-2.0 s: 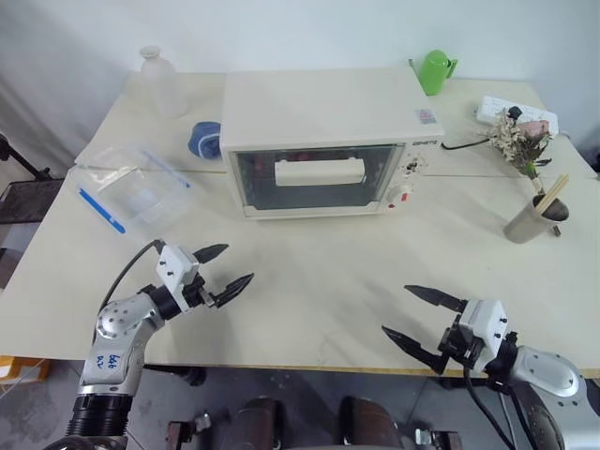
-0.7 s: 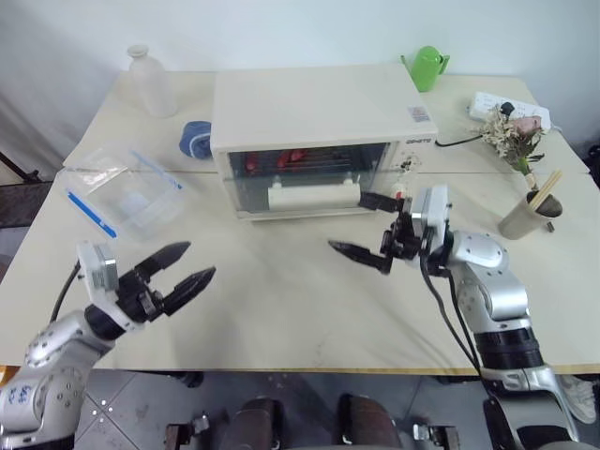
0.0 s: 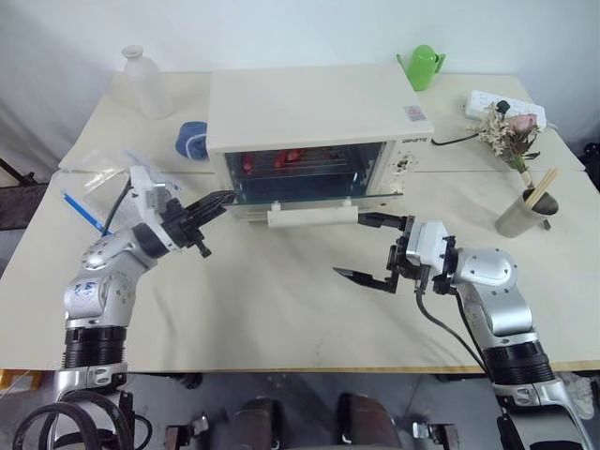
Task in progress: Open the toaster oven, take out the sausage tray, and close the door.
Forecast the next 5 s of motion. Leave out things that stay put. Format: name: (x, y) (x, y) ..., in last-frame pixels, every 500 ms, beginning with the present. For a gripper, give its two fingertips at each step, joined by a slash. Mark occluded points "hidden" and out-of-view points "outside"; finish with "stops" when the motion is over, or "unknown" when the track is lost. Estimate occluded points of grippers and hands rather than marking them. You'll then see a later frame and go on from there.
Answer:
glass toaster oven door with white handle: (307, 205) (318, 241) (307, 249) (305, 250) (299, 250) (295, 249) (292, 247) (306, 246) stops
metal baking tray: (302, 153) (313, 154) (302, 153) (300, 153) (292, 156) (289, 169) (286, 181) (313, 224) (314, 224) (310, 227) (306, 230)
red sausage: (247, 158) (259, 157) (247, 158) (246, 159) (238, 162) (237, 172) (235, 181) (256, 225) (255, 225) (250, 229) (245, 233)
red sausage: (283, 154) (293, 153) (283, 154) (281, 154) (275, 157) (275, 170) (276, 182) (301, 223) (301, 223) (297, 224) (292, 226)
red sausage: (298, 147) (309, 147) (298, 147) (296, 147) (290, 151) (292, 163) (293, 175) (318, 214) (318, 212) (314, 213) (310, 215)
left gripper: (234, 192)/(235, 196) (255, 233)/(258, 235) (246, 252)/(252, 259) (213, 239)/(237, 261) (209, 218)/(240, 244) (220, 197)/(247, 222) (231, 176)/(254, 200) (226, 218)/(246, 242) (225, 232)/(239, 248) (223, 237)/(229, 246) (221, 241)/(219, 245)
right gripper: (350, 217)/(333, 268) (411, 256)/(391, 296) (389, 182)/(364, 224) (311, 156)/(303, 191) (305, 164)/(306, 171) (304, 183)/(305, 190) (302, 202)/(304, 208) (330, 244)/(335, 252) (330, 244)/(335, 252) (327, 245)/(332, 253) (324, 247)/(329, 254)

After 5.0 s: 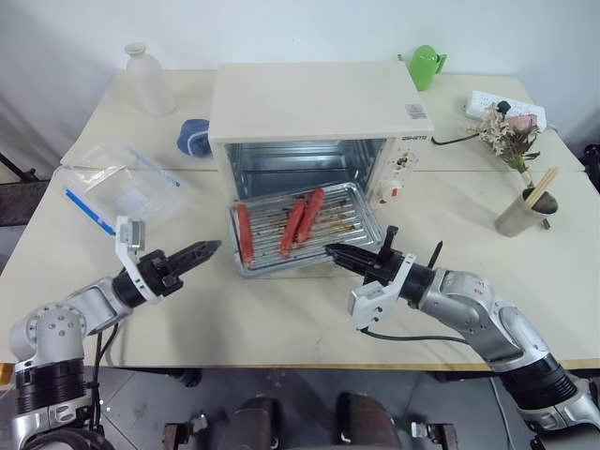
metal baking tray: (306, 230) (304, 231) (304, 231) (304, 231) (304, 230) (304, 229) (303, 228) (301, 225) (296, 224) (263, 234) (190, 268)
red sausage: (245, 233) (241, 236) (242, 237) (242, 237) (244, 236) (253, 232) (261, 231) (258, 231) (251, 234) (221, 253) (160, 295)
red sausage: (292, 226) (290, 228) (290, 229) (290, 228) (292, 227) (292, 226) (291, 225) (288, 224) (283, 225) (251, 235) (183, 269)
red sausage: (310, 215) (308, 215) (307, 216) (307, 216) (308, 215) (308, 214) (310, 214) (309, 213) (303, 213) (267, 220) (196, 250)
left gripper: (221, 241)/(219, 245) (237, 230)/(235, 235) (242, 226)/(240, 231) (239, 232)/(237, 237) (230, 237)/(228, 242) (221, 241)/(218, 249) (226, 237)/(225, 244) (240, 234)/(238, 239) (244, 234)/(241, 239) (214, 256)/(213, 262) (152, 301)/(153, 307)
right gripper: (324, 247)/(329, 254) (323, 247)/(328, 255) (322, 247)/(327, 255) (323, 247)/(328, 254) (323, 246)/(328, 254) (323, 245)/(328, 253) (323, 245)/(327, 252) (321, 245)/(325, 253) (321, 244)/(324, 259) (340, 239)/(335, 276) (391, 244)/(385, 258)

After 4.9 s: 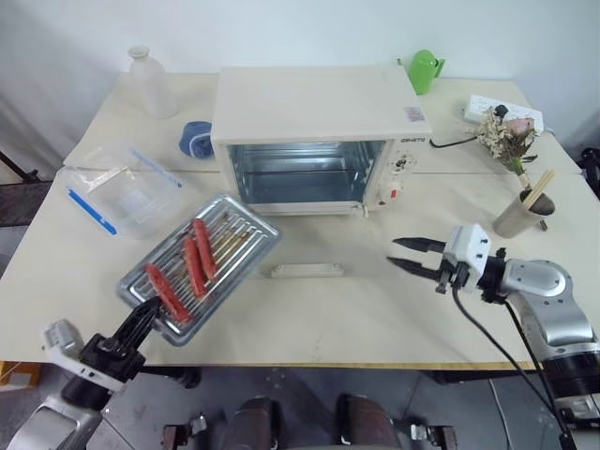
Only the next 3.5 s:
glass toaster oven door with white handle: (307, 245) (305, 246) (305, 204) (314, 176) (315, 176) (315, 176) (299, 176) (303, 176)
metal baking tray: (200, 268) (153, 267) (144, 265) (198, 271) (276, 268) (326, 276) (317, 282) (321, 283)
red sausage: (168, 292) (130, 303) (123, 304) (167, 301) (236, 282) (308, 287) (302, 292) (305, 293)
red sausage: (194, 266) (137, 281) (124, 282) (174, 280) (252, 269) (328, 281) (320, 287) (322, 288)
red sausage: (204, 249) (164, 251) (159, 250) (216, 259) (288, 270) (343, 288) (336, 292) (338, 292)
left gripper: (159, 299)/(160, 305) (121, 310)/(124, 315) (113, 311)/(118, 315) (156, 304)/(158, 310) (225, 277)/(224, 282) (277, 269)/(275, 273) (266, 272)/(265, 277) (172, 278)/(187, 321)
right gripper: (393, 241)/(386, 257) (381, 254)/(380, 262) (376, 207)/(376, 212) (391, 207)/(388, 223) (440, 263)/(429, 304) (457, 287)/(438, 329) (451, 280)/(431, 324) (437, 271)/(427, 322)

